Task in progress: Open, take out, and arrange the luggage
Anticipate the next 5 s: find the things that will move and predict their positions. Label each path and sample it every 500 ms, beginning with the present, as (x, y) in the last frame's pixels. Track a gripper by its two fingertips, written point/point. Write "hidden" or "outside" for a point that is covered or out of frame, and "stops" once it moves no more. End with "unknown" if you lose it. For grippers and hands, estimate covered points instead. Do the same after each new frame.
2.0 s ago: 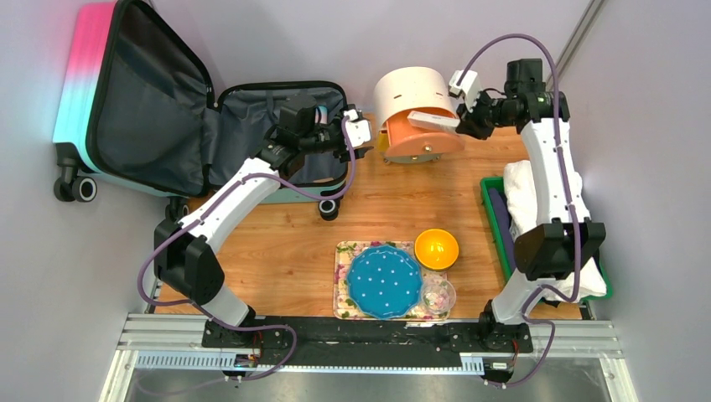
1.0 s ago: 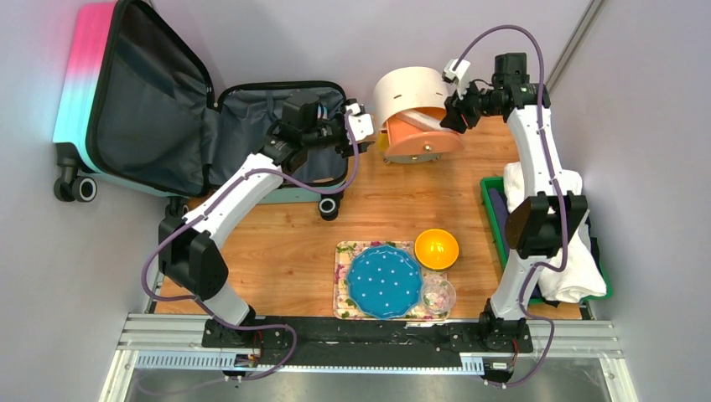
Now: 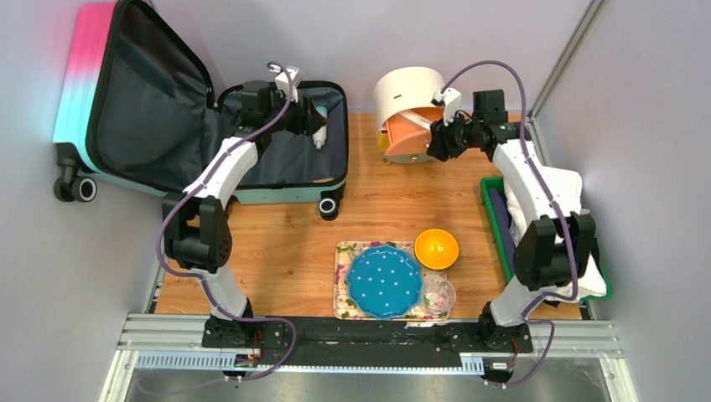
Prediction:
bottle with blue cap: (320, 127) (320, 127) (320, 127) (320, 127) (320, 127) (320, 127) (320, 127) (323, 127) (328, 128) (333, 129) (336, 129)
orange drawer: (424, 133) (419, 118) stops
robot's left gripper: (314, 116)/(327, 121) (306, 130)/(318, 131) (305, 133)/(317, 135) (302, 136)/(315, 138) (300, 138)/(312, 139) (299, 136)/(312, 137) (302, 127)/(314, 127) (313, 130)/(324, 128) (325, 128)/(336, 125) (333, 133)/(340, 128) (335, 133)/(342, 127)
robot's right gripper: (428, 152)/(437, 145) (421, 127)/(430, 122) (425, 140)/(438, 138) (421, 138)/(433, 142) (416, 140)/(424, 146) (416, 141)/(419, 144) (419, 155)/(422, 158) (417, 161)/(431, 168) (422, 146)/(441, 151) (425, 130)/(446, 134) (427, 118)/(448, 121)

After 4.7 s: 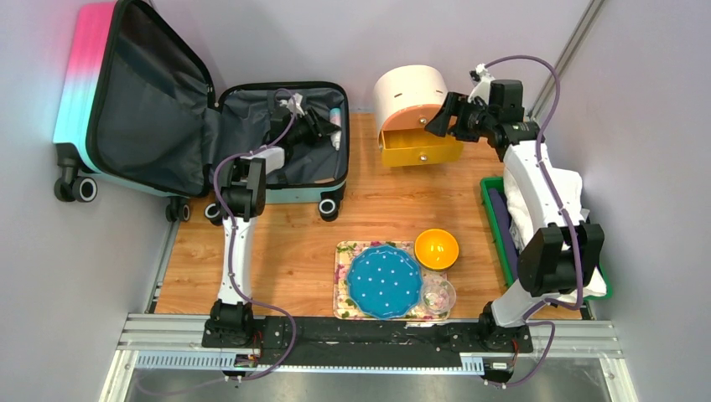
bottle with blue cap: (336, 129) (336, 130) (336, 131) (335, 118) (348, 117) (381, 126) (419, 126) (431, 132) (434, 136) hidden hidden
robot's left gripper: (334, 133)/(341, 128) (335, 133)/(342, 127) (340, 134)/(343, 132) (328, 126)/(333, 124) (345, 129)/(351, 140) (370, 122)/(371, 135) (410, 126)/(411, 138) (422, 126)/(422, 139) (421, 121)/(421, 141) (413, 108)/(417, 128) (329, 99)/(344, 111)
robot's right gripper: (426, 127)/(447, 131) (426, 118)/(447, 121) (427, 119)/(447, 122) (423, 107)/(443, 106) (416, 117)/(434, 101) (432, 130)/(455, 119) (472, 139)/(498, 136) (480, 141)/(507, 140) (477, 142)/(502, 141) (464, 154)/(482, 154) (435, 158)/(442, 158)

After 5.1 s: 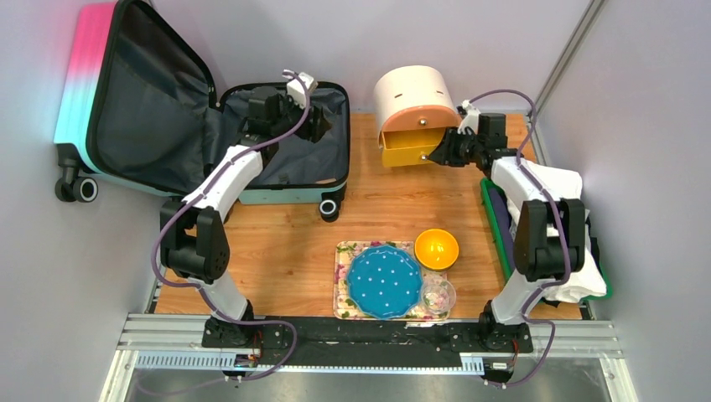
yellow drawer: (422, 147) (416, 136) stops
robot's left gripper: (317, 115)/(332, 125) (307, 130)/(322, 136) (306, 130)/(320, 135) (308, 132)/(321, 136) (308, 134)/(321, 139) (308, 136)/(320, 141) (308, 140)/(320, 145) (302, 151)/(316, 159) (304, 176)/(313, 184) (316, 165)/(316, 165) (327, 143)/(335, 149)
robot's right gripper: (430, 157)/(436, 157) (421, 135)/(433, 137) (421, 140)/(432, 147) (416, 153)/(422, 162) (413, 147)/(417, 154) (411, 151)/(413, 154) (414, 166)/(416, 170) (417, 154)/(432, 167) (423, 157)/(440, 168) (430, 155)/(448, 166) (431, 156)/(450, 166)

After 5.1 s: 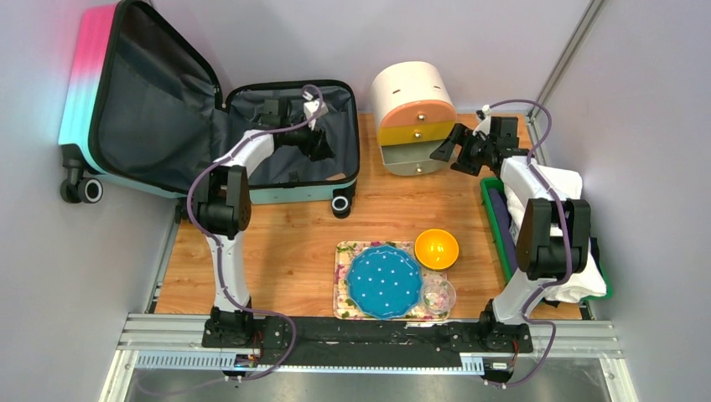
small tan cosmetic bottle: (334, 178) (336, 174) (322, 149) (322, 141) (335, 142) (359, 171) hidden hidden hidden (412, 161) (414, 156)
robot's left gripper: (329, 146)/(337, 156) (336, 173)/(342, 184) (323, 149)/(329, 153) (326, 142)/(331, 145) (343, 148)/(346, 148) (364, 177)/(366, 179) (370, 189)/(371, 191) (371, 190)/(372, 192) (358, 177)/(363, 181) (346, 167)/(352, 170) (344, 171)/(351, 174)
robot's right gripper: (431, 156)/(450, 166) (434, 156)/(453, 166) (434, 157)/(454, 167) (436, 155)/(457, 163) (430, 147)/(450, 132) (388, 195)/(387, 163) (380, 198)/(375, 174) (373, 192)/(369, 180) (389, 184)/(387, 174) (437, 164)/(437, 154) (443, 153)/(443, 144)

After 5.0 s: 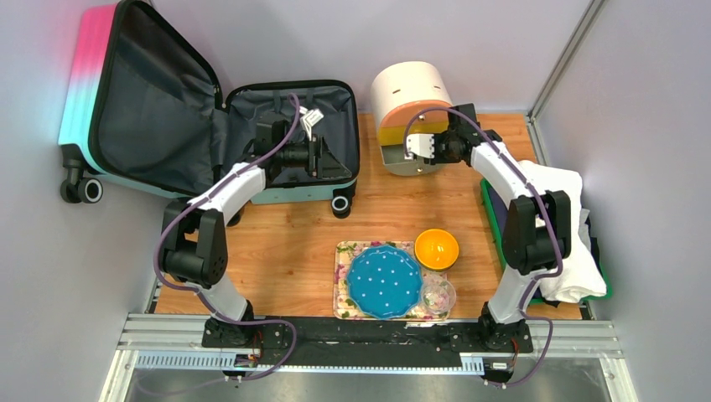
robot's left gripper: (344, 170)/(351, 173) (344, 171)/(351, 174) (332, 158)/(340, 160) (317, 140)/(326, 142) (312, 149)/(323, 154) (312, 151)/(323, 155) (312, 152)/(323, 156) (312, 151)/(324, 154) (311, 150)/(323, 154) (311, 152)/(323, 156) (308, 162)/(320, 165)
robot's right gripper: (443, 154)/(442, 145) (445, 155)/(444, 135) (442, 146)/(453, 135) (431, 170)/(436, 170) (412, 165)/(415, 165) (410, 144)/(413, 143) (411, 145)/(413, 144) (400, 150)/(402, 148) (402, 153)/(405, 149) (356, 100)/(368, 86) (355, 127)/(364, 111)

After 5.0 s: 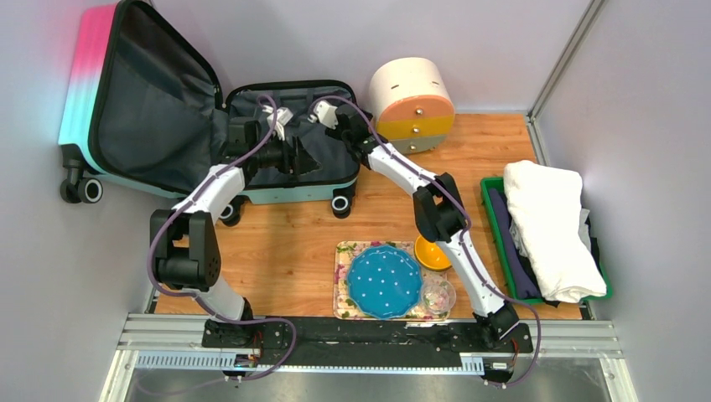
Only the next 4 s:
round cream drawer cabinet: (412, 105) (413, 105) (414, 105) (415, 105) (430, 105) (471, 105) (485, 107) stops
orange drawer: (417, 109) (419, 109) (420, 109) (421, 109) (432, 108) (474, 109) (488, 110) stops
yellow drawer: (416, 128) (418, 128) (419, 128) (420, 128) (430, 128) (471, 129) (484, 130) stops
grey drawer: (413, 145) (416, 145) (418, 144) (419, 143) (428, 143) (466, 145) (478, 147) stops
robot's left gripper: (308, 161)/(320, 165) (302, 164)/(314, 166) (303, 162)/(314, 166) (297, 162)/(308, 165) (297, 163)/(309, 165) (297, 162)/(309, 164) (297, 156)/(309, 158) (290, 130)/(304, 133) (270, 129)/(291, 133)
robot's right gripper: (355, 127)/(364, 111) (361, 118)/(369, 103) (358, 111)/(368, 96) (362, 88)/(370, 79) (388, 87)/(395, 80) (425, 97)/(433, 90) (438, 104)/(446, 95) (433, 101)/(449, 85) (411, 99)/(436, 86)

